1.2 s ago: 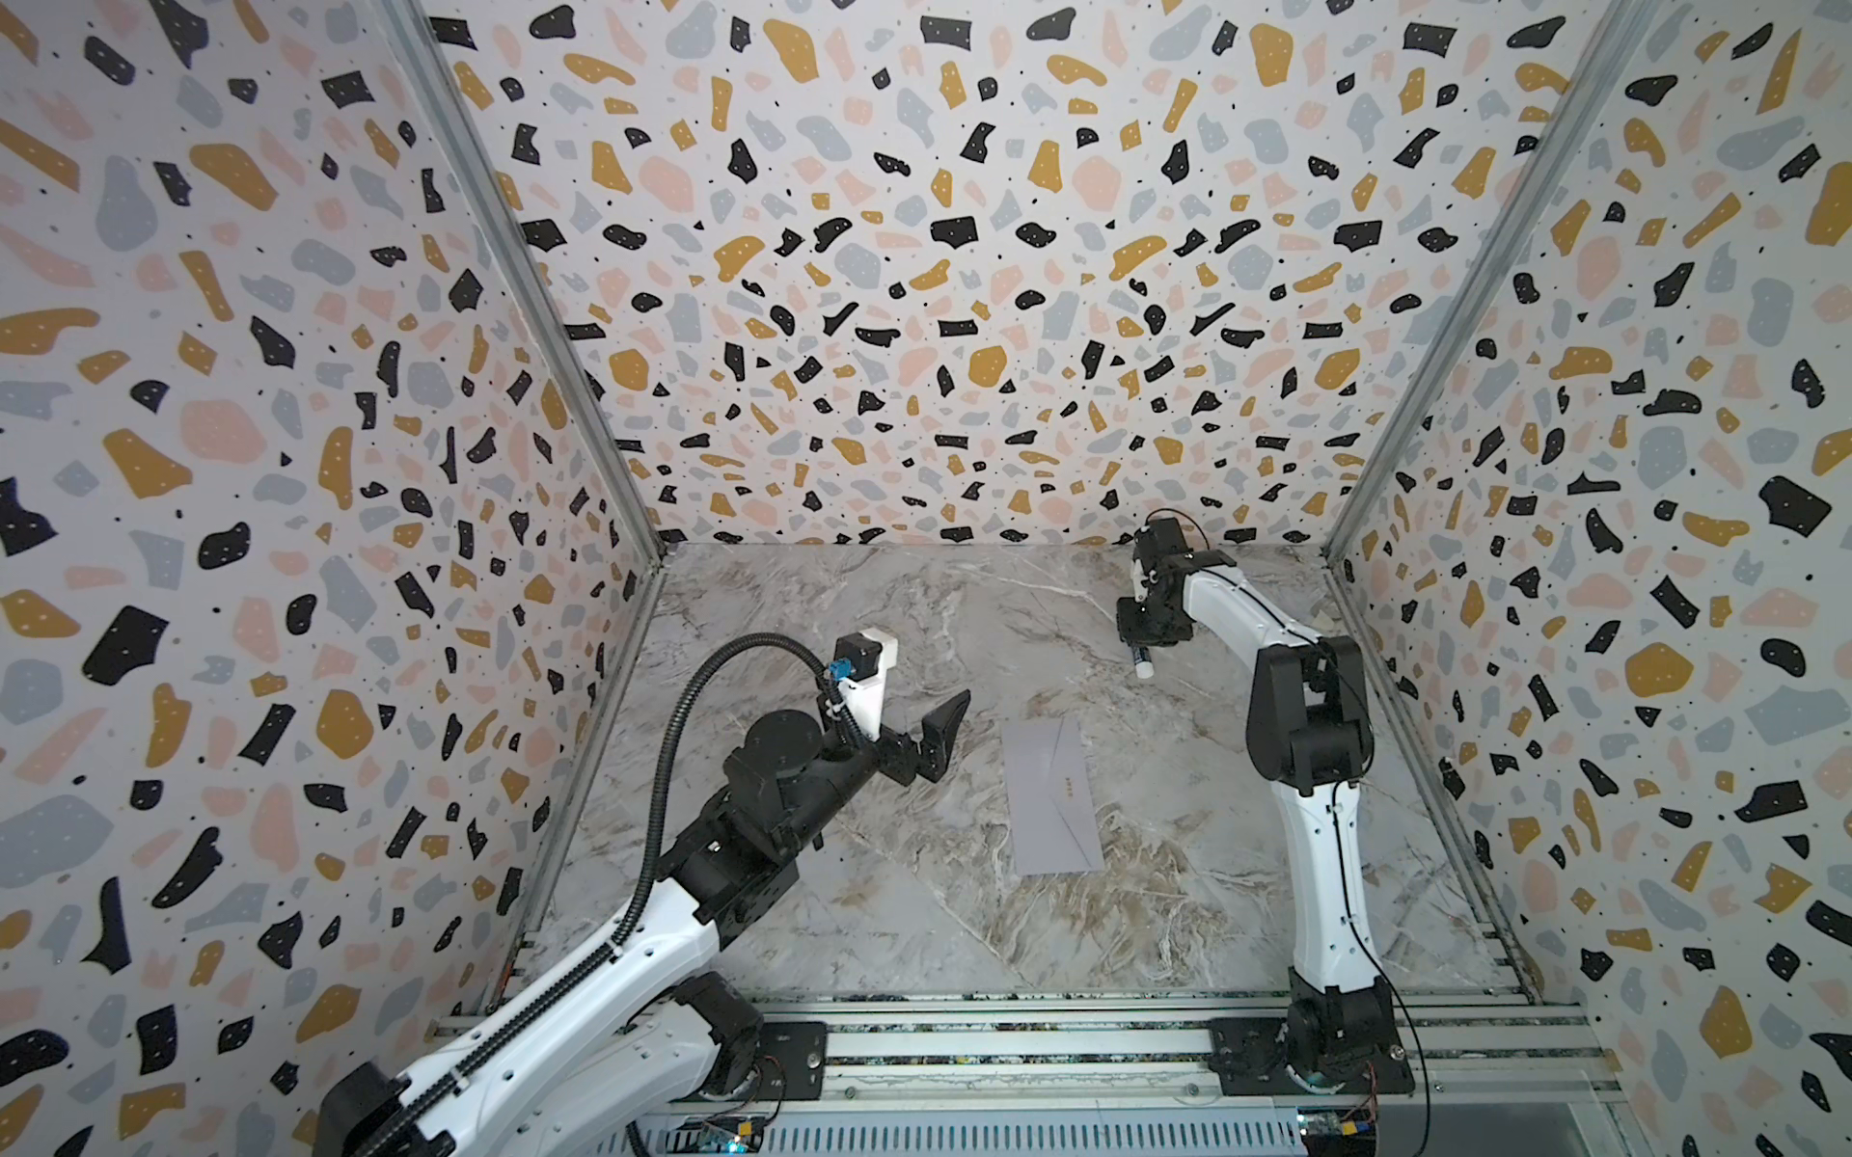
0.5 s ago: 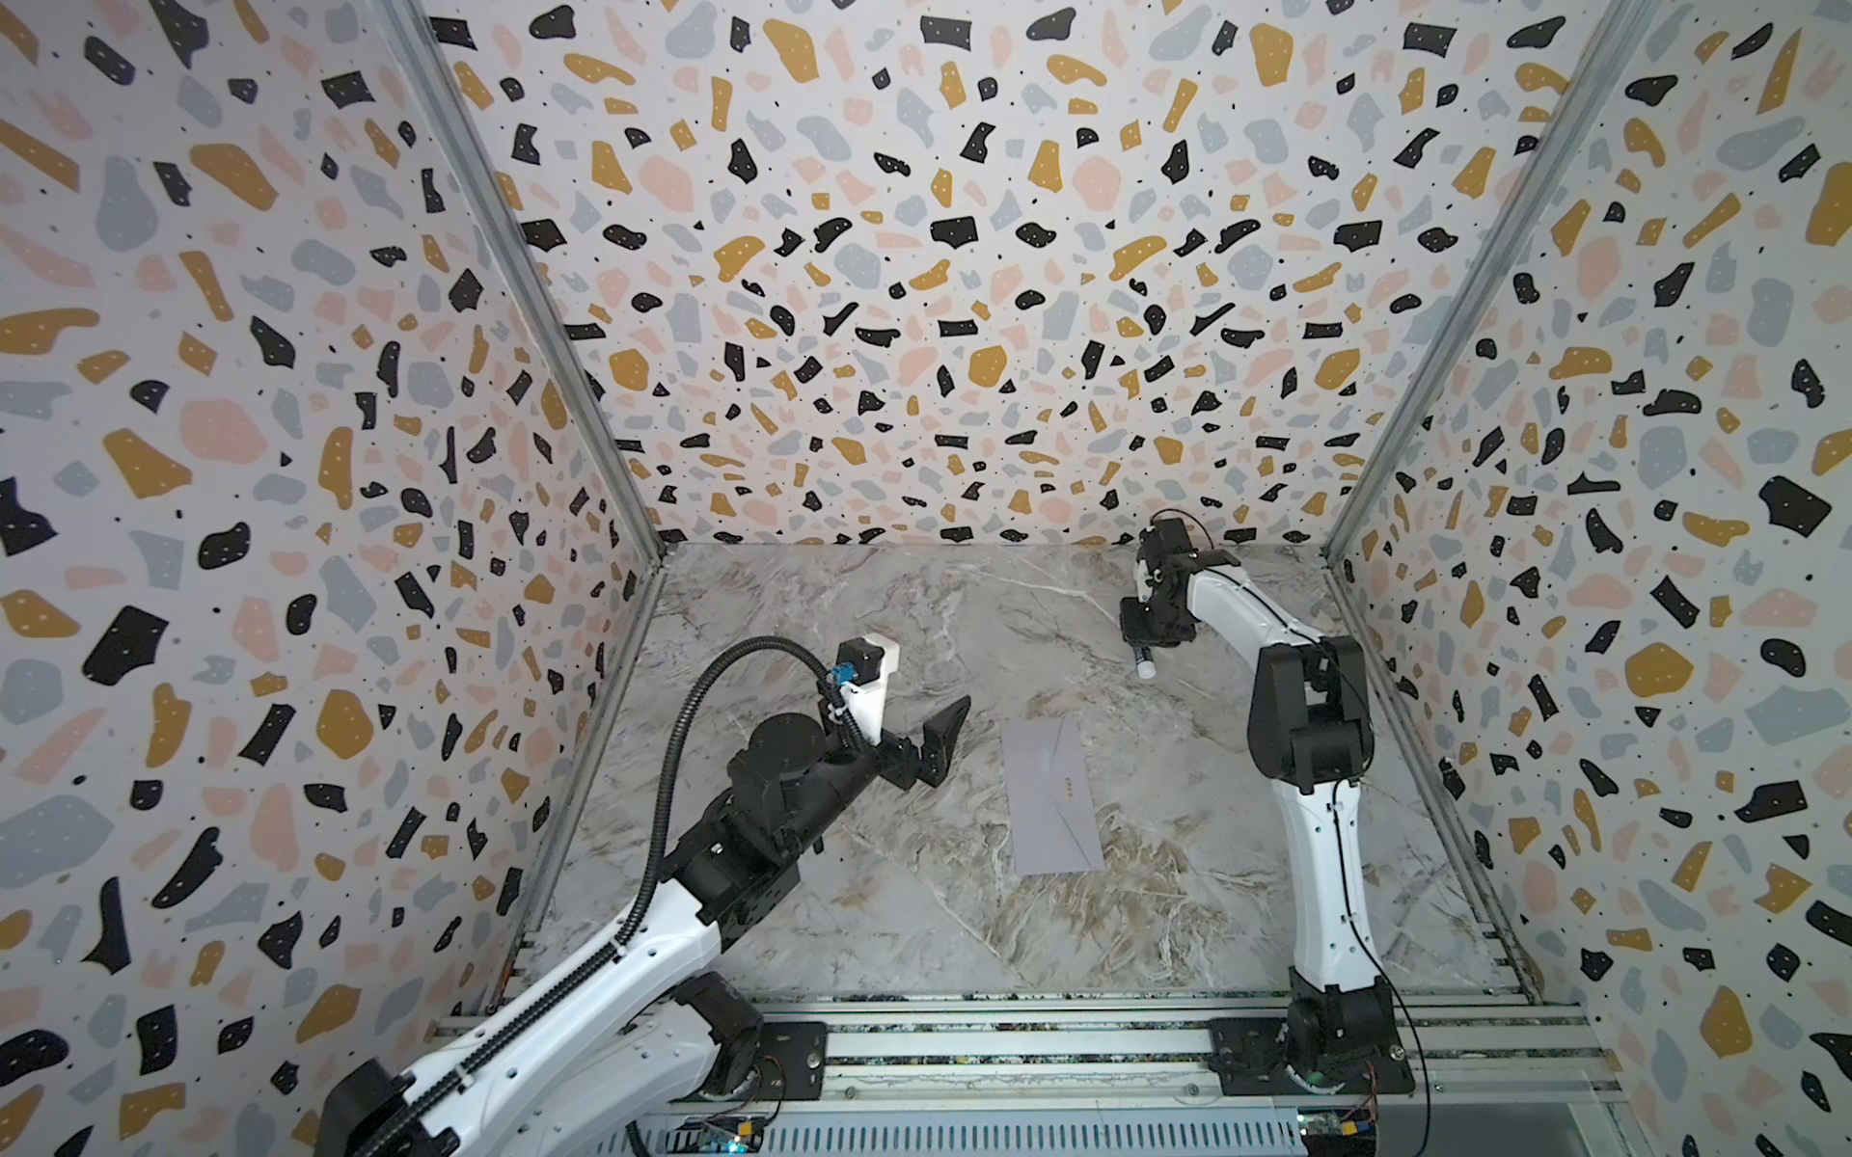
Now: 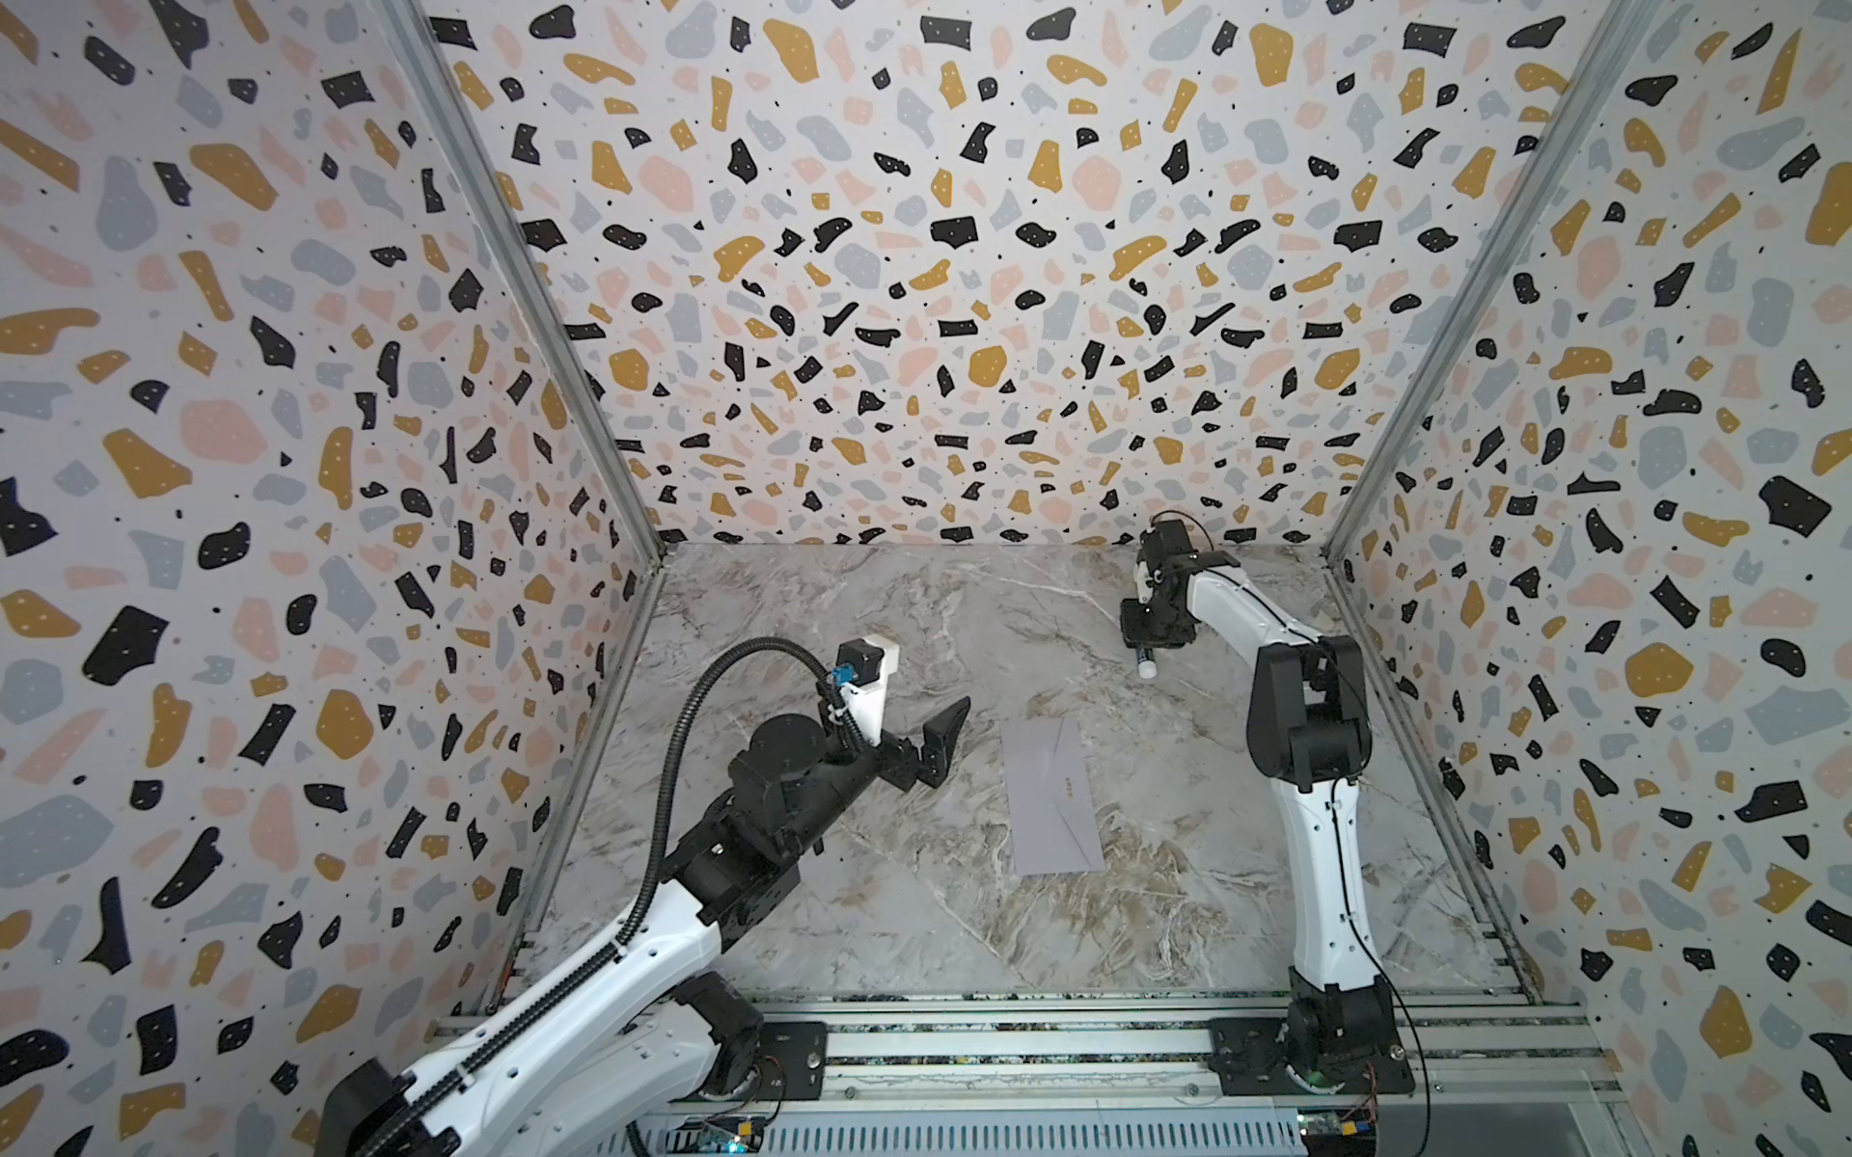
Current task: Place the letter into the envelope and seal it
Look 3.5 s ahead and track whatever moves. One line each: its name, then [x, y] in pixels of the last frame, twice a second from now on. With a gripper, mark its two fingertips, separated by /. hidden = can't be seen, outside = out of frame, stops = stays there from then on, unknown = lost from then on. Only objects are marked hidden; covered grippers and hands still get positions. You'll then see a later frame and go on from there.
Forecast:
robot's left gripper: [891, 664]/[964, 701] [883, 663]/[958, 696] [815, 653]/[900, 667] [705, 682]/[790, 669] [671, 724]/[750, 696] [669, 745]/[746, 716] [689, 742]/[766, 722] [691, 741]/[767, 721]
robot's right gripper: [1128, 640]/[1152, 641] [1127, 627]/[1163, 628] [1144, 554]/[1192, 556] [1199, 617]/[1273, 613] [1227, 704]/[1303, 714] [1221, 715]/[1295, 720] stops

